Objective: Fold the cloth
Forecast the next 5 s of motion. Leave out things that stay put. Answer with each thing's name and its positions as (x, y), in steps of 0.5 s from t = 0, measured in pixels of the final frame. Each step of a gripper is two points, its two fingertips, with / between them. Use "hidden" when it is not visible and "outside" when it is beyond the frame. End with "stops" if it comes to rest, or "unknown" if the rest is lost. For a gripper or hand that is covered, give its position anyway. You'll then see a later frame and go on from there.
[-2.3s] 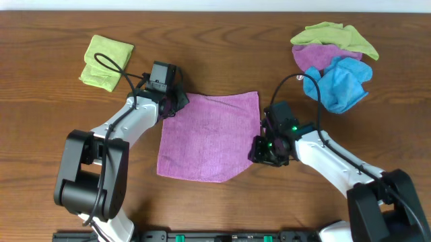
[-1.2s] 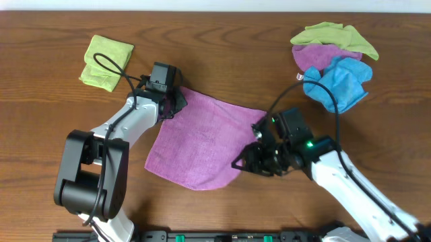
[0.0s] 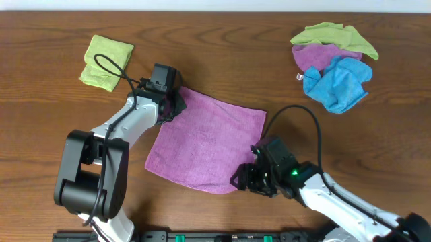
purple cloth: (205, 141) (205, 141) (205, 141) (205, 142) (205, 142) (211, 143) (215, 144) stops
robot's left gripper: (174, 108)/(175, 108) (174, 108)/(175, 107) (174, 108)/(174, 108) (173, 111)/(173, 111) (173, 112)/(173, 111) (171, 115)/(171, 114) (169, 115)/(169, 115) (156, 127)/(156, 127) (149, 160)/(167, 150) (158, 187)/(171, 181) (159, 183)/(173, 177)
robot's right gripper: (230, 181)/(246, 186) (220, 184)/(234, 187) (225, 185)/(237, 188) (236, 188)/(236, 188) (235, 189)/(235, 189) (253, 189)/(253, 189) (257, 168)/(257, 168) (263, 175)/(272, 178) (257, 184)/(265, 187) (260, 182)/(269, 185) (261, 180)/(269, 183)

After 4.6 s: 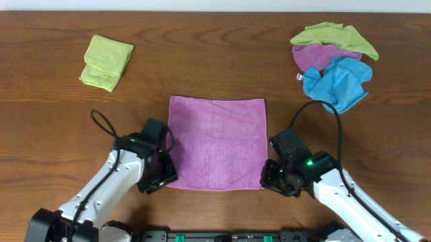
purple cloth: (216, 144) (216, 144) (216, 144) (216, 144) (216, 144) (216, 144) (216, 144) (217, 138) (216, 129) (215, 120) (211, 110)
robot's left gripper: (162, 185)/(175, 179) (159, 182)/(172, 176) (162, 184)/(175, 179) (170, 181)/(170, 181) (171, 181)/(171, 181) (172, 181)/(172, 181) (172, 181)/(172, 181) (173, 172)/(173, 172) (167, 136)/(168, 136) (171, 113)/(172, 113) (164, 97)/(164, 97)
robot's right gripper: (261, 181)/(270, 185) (261, 179)/(269, 183) (260, 179)/(269, 183) (262, 182)/(268, 184) (264, 182)/(270, 185) (260, 185)/(266, 187) (260, 187)/(260, 187) (261, 177)/(261, 177) (268, 144)/(268, 144) (266, 104)/(266, 104) (260, 98)/(260, 98)

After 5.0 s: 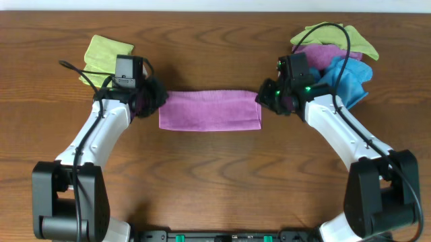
purple cloth: (211, 110) (212, 113) (212, 113) (213, 114) (213, 115) (213, 117) (213, 119) (213, 120) (213, 120) (213, 120) (225, 126)
robot's left gripper: (164, 97)/(164, 97) (167, 101)/(168, 101) (169, 106)/(170, 106) (162, 120)/(174, 113) (166, 98)/(167, 98) (171, 109)/(172, 109) (171, 124)/(171, 123) (170, 123)/(171, 123) (170, 123)/(171, 123) (171, 123)/(171, 123) (157, 105)/(157, 105)
robot's right gripper: (260, 98)/(260, 98) (267, 114)/(267, 114) (268, 119)/(268, 119) (256, 122)/(272, 128) (271, 96)/(271, 96) (252, 115)/(252, 115) (252, 116)/(252, 116) (277, 92)/(299, 98) (264, 118)/(274, 124) (246, 121)/(257, 127) (259, 128)/(259, 128)

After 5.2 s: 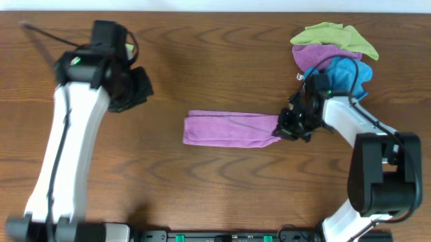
purple cloth: (233, 129) (246, 130) (238, 135) (230, 140) (207, 145) (201, 147) (201, 146) (203, 145) (203, 145) (199, 147) (195, 149)
robot's left gripper: (142, 98)/(143, 98) (121, 123)/(122, 123) (121, 133)/(122, 132) (121, 133)/(122, 133) (121, 134)/(122, 133) (120, 134)/(123, 133) (117, 134)/(122, 133) (130, 146)/(156, 136) (155, 158)/(181, 147) (169, 160)/(195, 150) (163, 161)/(191, 152)
robot's right gripper: (276, 134)/(276, 134) (266, 117)/(266, 117) (242, 128)/(242, 128) (234, 137)/(234, 137) (212, 141)/(212, 141) (194, 151)/(203, 148) (192, 150)/(192, 150) (232, 127)/(232, 127) (235, 136)/(235, 136) (219, 140)/(219, 140) (215, 142)/(215, 142)

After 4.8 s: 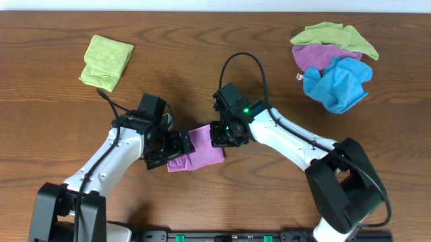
purple cloth: (195, 149) (195, 149) (197, 150) (200, 149) (199, 149) (193, 140) (180, 116) (124, 69) (95, 39) (96, 38) (103, 53)
robot's left gripper: (168, 160)/(194, 150) (163, 158)/(191, 150) (174, 158)/(196, 149) (174, 160)/(197, 151) (174, 160)/(197, 151) (177, 163)/(192, 156) (182, 151)/(182, 150) (114, 58)/(115, 58) (99, 41)/(99, 40) (94, 39)/(95, 39) (103, 66)/(103, 66)
robot's right gripper: (215, 142)/(215, 142) (215, 142)/(215, 142) (208, 145)/(208, 145) (229, 136)/(229, 136) (232, 139)/(232, 139) (216, 144)/(216, 144) (229, 146)/(229, 146) (243, 137)/(243, 137) stops

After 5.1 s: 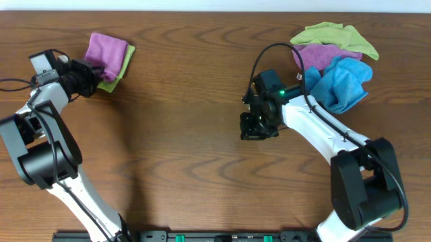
purple cloth: (105, 57) (104, 64) (100, 68) (100, 68) (101, 67) (103, 66) (106, 64) stops
folded green cloth: (108, 64) (107, 67) (104, 72) (104, 72) (105, 71) (107, 70) (110, 68) stops
robot's left gripper: (103, 70)/(103, 70) (100, 90)/(101, 65) (70, 86)/(73, 59) (65, 75)/(66, 75) (75, 86)/(75, 86) (86, 88)/(86, 88) (91, 92)/(91, 92) (99, 94)/(100, 94) (85, 108)/(85, 107) (97, 126)/(97, 126) (75, 175)/(115, 162)
robot's right gripper: (242, 137)/(242, 137) (238, 140)/(238, 140) (235, 142)/(235, 142) (233, 143)/(233, 143) (233, 143)/(233, 143) (233, 143)/(233, 143) (233, 143)/(233, 143) (233, 143)/(233, 143) (241, 140)/(241, 140) (273, 150)/(273, 150) (264, 161)/(299, 153)

